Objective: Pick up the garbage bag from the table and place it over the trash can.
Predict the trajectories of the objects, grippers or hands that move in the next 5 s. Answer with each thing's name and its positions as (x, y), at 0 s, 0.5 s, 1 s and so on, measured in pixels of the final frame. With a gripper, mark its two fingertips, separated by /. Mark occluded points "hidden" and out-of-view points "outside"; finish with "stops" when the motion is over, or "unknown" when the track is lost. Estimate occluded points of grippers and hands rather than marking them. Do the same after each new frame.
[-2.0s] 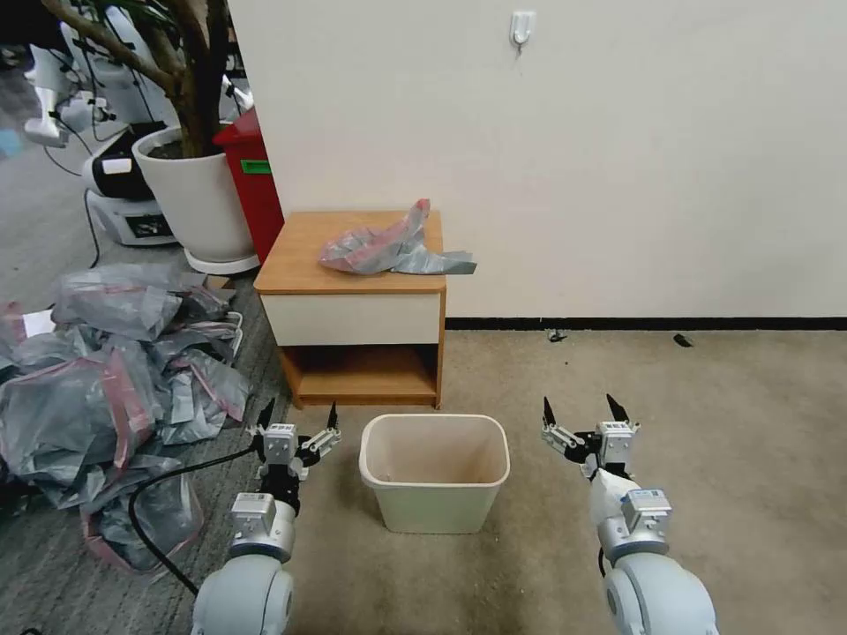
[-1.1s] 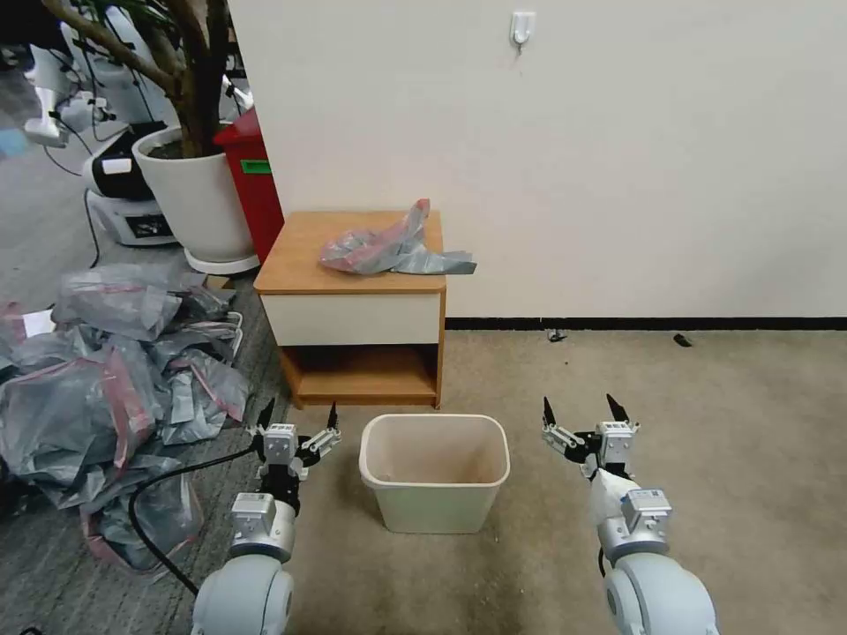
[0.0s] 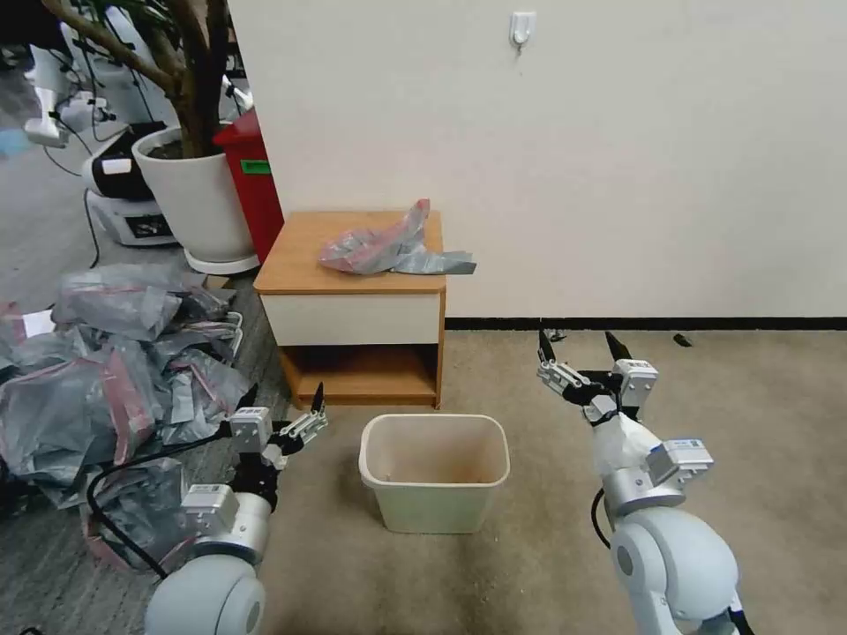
grey garbage bag with pink edge: (392, 247) (392, 247) (392, 247) (392, 247) (392, 247) (392, 247) (392, 247) (393, 246) (382, 256) (379, 301) (357, 423)
robot's left gripper: (258, 388)/(322, 387) (255, 393)/(317, 392) (247, 395)/(309, 393) (238, 398)/(301, 395) (227, 400)/(292, 397) (226, 402)/(291, 398) (224, 403)/(289, 399) (222, 405)/(288, 401) (221, 406)/(287, 402) (224, 401)/(289, 397) (221, 396)/(287, 391)
robot's right gripper: (607, 335)/(543, 332) (550, 329)/(504, 313) (473, 293)/(463, 251) (459, 289)/(447, 250) (465, 276)/(453, 238) (463, 278)/(450, 241) (460, 271)/(450, 245) (457, 259)/(455, 255) (449, 262)/(449, 262) (458, 300)/(458, 300) (430, 418)/(430, 418)

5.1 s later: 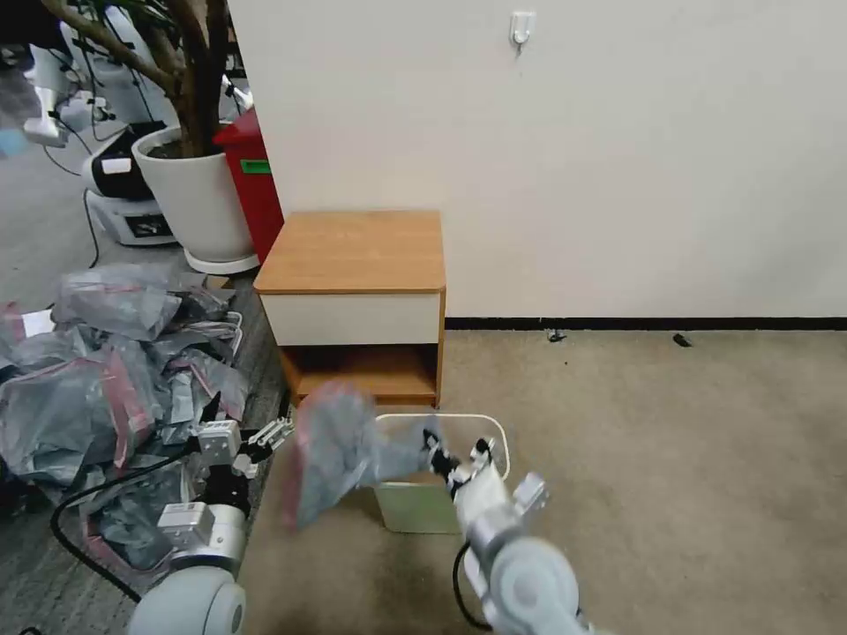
grey garbage bag with pink edge: (352, 451) (352, 449) (349, 453) (345, 458) (345, 455) (347, 449) (348, 449) (349, 449) (352, 447) (359, 445) (369, 441)
robot's left gripper: (221, 396)/(286, 391) (223, 395)/(289, 391) (227, 392)/(293, 389) (241, 393)/(305, 390) (256, 380)/(316, 374) (277, 415)/(330, 408) (269, 446)/(325, 448) (274, 452)/(329, 459) (291, 454)/(343, 463) (302, 440)/(352, 449) (313, 442)/(362, 452)
robot's right gripper: (427, 430)/(427, 430) (432, 440)/(432, 440) (448, 442)/(437, 439) (476, 433)/(440, 424) (494, 411)/(452, 403) (519, 385)/(474, 378) (524, 380)/(481, 372) (525, 381)/(482, 373) (530, 385)/(490, 377) (533, 386)/(494, 377) (538, 387)/(499, 377)

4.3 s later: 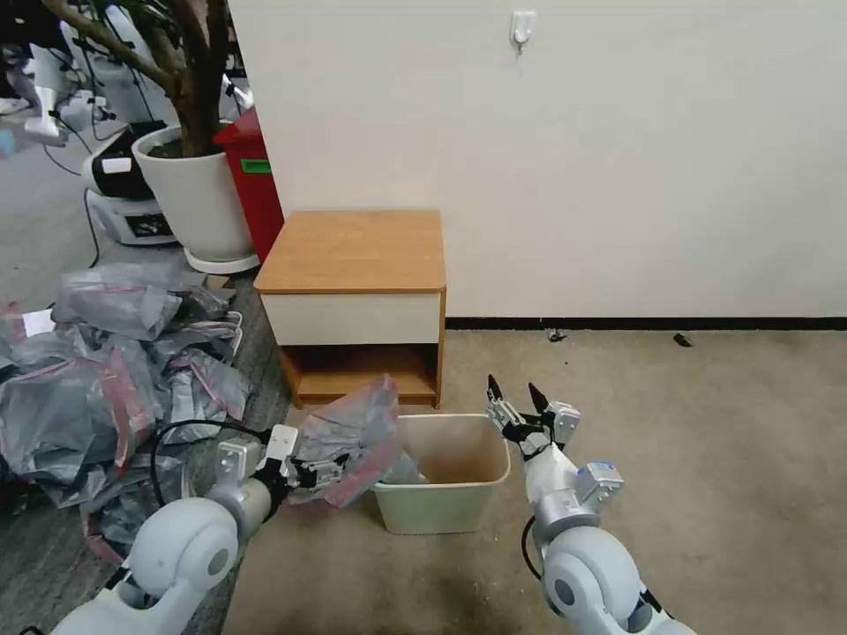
grey garbage bag with pink edge: (355, 446) (365, 443) (375, 439) (390, 437) (401, 439) (405, 443) (403, 446) (401, 450) stops
robot's left gripper: (297, 445)/(348, 454) (309, 439)/(359, 449) (322, 444)/(364, 453) (335, 447)/(376, 456) (352, 453)/(390, 458) (363, 458)/(393, 459) (368, 458)/(392, 456) (379, 461)/(383, 461) (374, 467)/(376, 467) (370, 458)/(371, 459) (374, 447)/(375, 447)
robot's right gripper: (531, 387)/(492, 378) (537, 386)/(497, 377) (537, 388)/(501, 378) (542, 387)/(507, 378) (546, 388)/(513, 379) (547, 387)/(515, 379) (549, 390)/(517, 381) (552, 391)/(520, 382) (537, 374)/(502, 371) (456, 398)/(426, 410) (433, 437)/(414, 447)

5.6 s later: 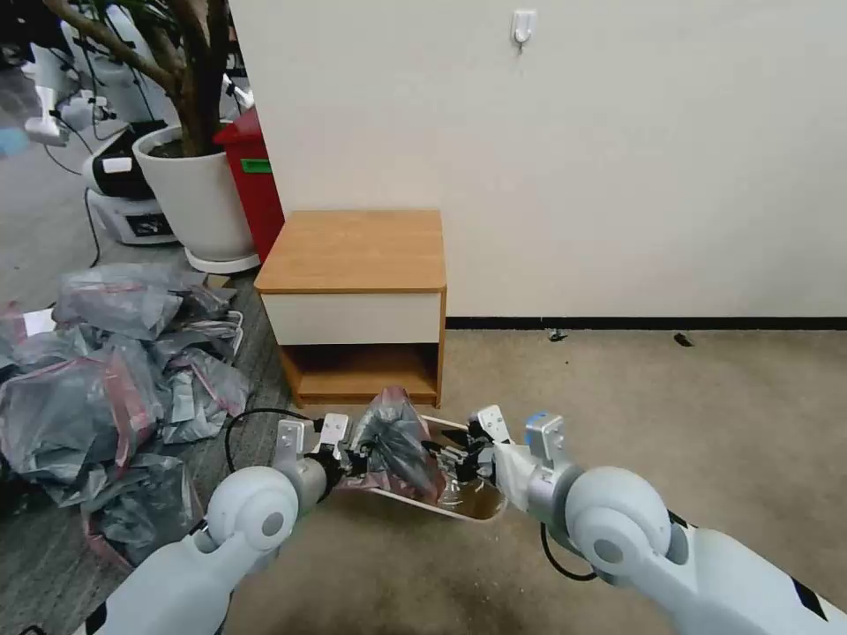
grey garbage bag with pink edge: (394, 450) (396, 452) (397, 454) (398, 455) (397, 452) (402, 441) (402, 420) (398, 406) (398, 401) (398, 392) (396, 382)
pale green trash can: (429, 466) (430, 468) (431, 470) (431, 473) (429, 476) (426, 472) (411, 434) (401, 419) (396, 413) (398, 405) (396, 393)
robot's left gripper: (372, 444)/(373, 444) (374, 446)/(376, 446) (374, 447)/(375, 447) (376, 451)/(377, 451) (371, 453)/(373, 453) (367, 453)/(368, 453) (350, 413)/(351, 413) (342, 392)/(343, 392) (336, 380)/(337, 380) stops
robot's right gripper: (444, 433)/(424, 443) (443, 444)/(417, 455) (429, 449)/(418, 453) (419, 447)/(419, 447) (416, 437)/(416, 437) (444, 391)/(444, 391) (470, 391)/(470, 391) (480, 390)/(480, 390) (485, 398)/(485, 398) (496, 409)/(492, 409) (530, 381)/(499, 386)

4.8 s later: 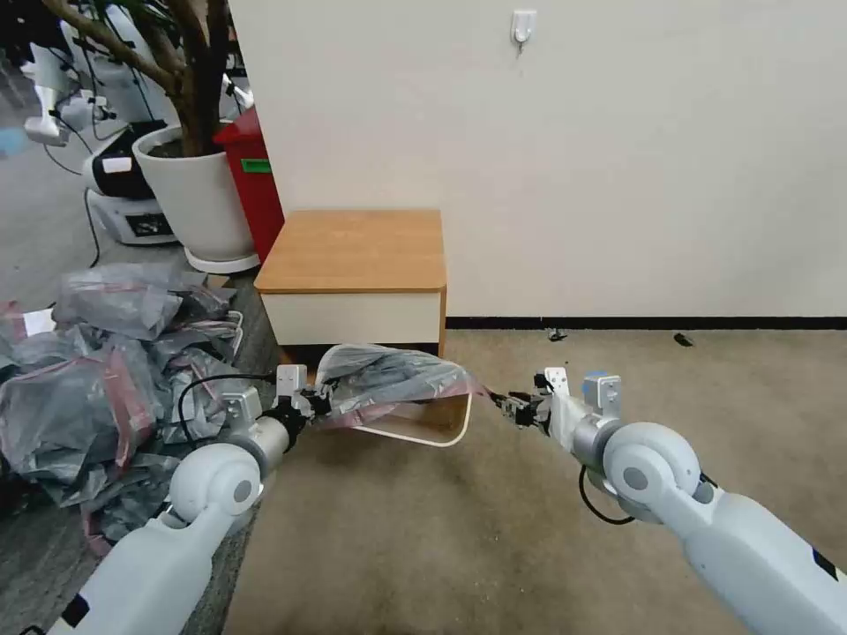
grey garbage bag with pink edge: (394, 382) (400, 382) (405, 381) (410, 380) (414, 380) (411, 380) (401, 370) (398, 367) (398, 371) (399, 374) (397, 381)
pale green trash can: (394, 394) (398, 392) (401, 390) (404, 391) (407, 393) (405, 392) (393, 381) (388, 373) (386, 373) (386, 374) (382, 379)
robot's left gripper: (338, 374)/(339, 374) (339, 384)/(340, 384) (346, 387)/(347, 387) (350, 386)/(351, 385) (356, 387)/(357, 387) (352, 388)/(353, 388) (342, 381)/(343, 380) (335, 374)/(336, 373) (332, 375)/(333, 374) (331, 378)/(332, 377) (337, 396)/(338, 395)
robot's right gripper: (511, 394)/(493, 395) (545, 369)/(499, 374) (465, 405)/(426, 380) (439, 400)/(406, 374) (437, 387)/(418, 373) (422, 376)/(422, 376) (429, 372)/(429, 372) (439, 385)/(439, 385) (454, 402)/(453, 402) (450, 401)/(450, 401) (468, 414)/(468, 414)

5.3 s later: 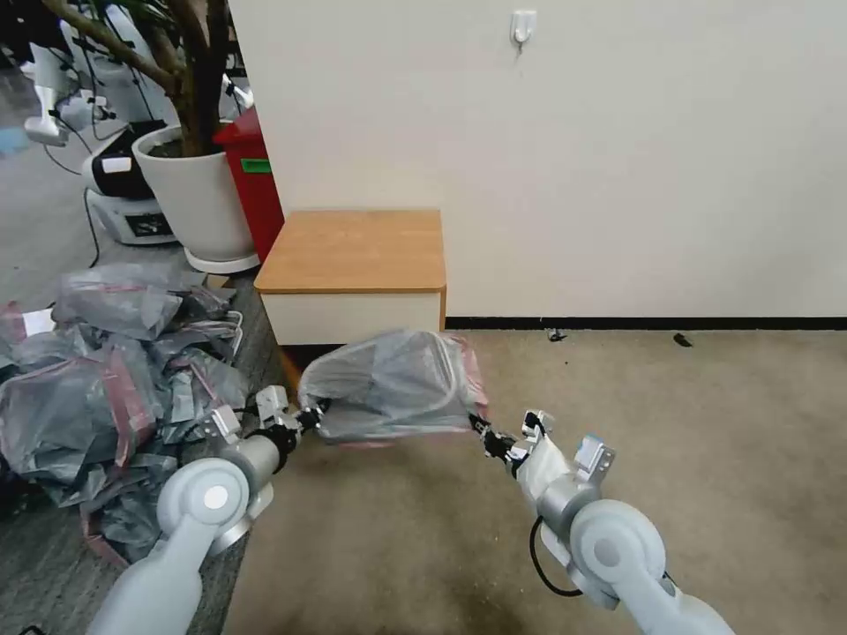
grey garbage bag with pink edge: (394, 388) (389, 393) (383, 411) (385, 427) (391, 436) (391, 438) (391, 437) (393, 435) (397, 434) (400, 434) (394, 429)
pale green trash can: (379, 385) (373, 388) (369, 401) (371, 417) (375, 424) (376, 426) (376, 425) (378, 424) (384, 424) (389, 423) (380, 418)
robot's right gripper: (473, 419)/(471, 418) (485, 433)/(460, 433) (506, 425)/(478, 431) (488, 433)/(469, 441) (471, 431)/(457, 437) (467, 431)/(457, 435) (464, 431)/(460, 433) (465, 433)/(465, 433) (472, 426)/(472, 426) (475, 430)/(475, 430) (500, 426)/(496, 428)

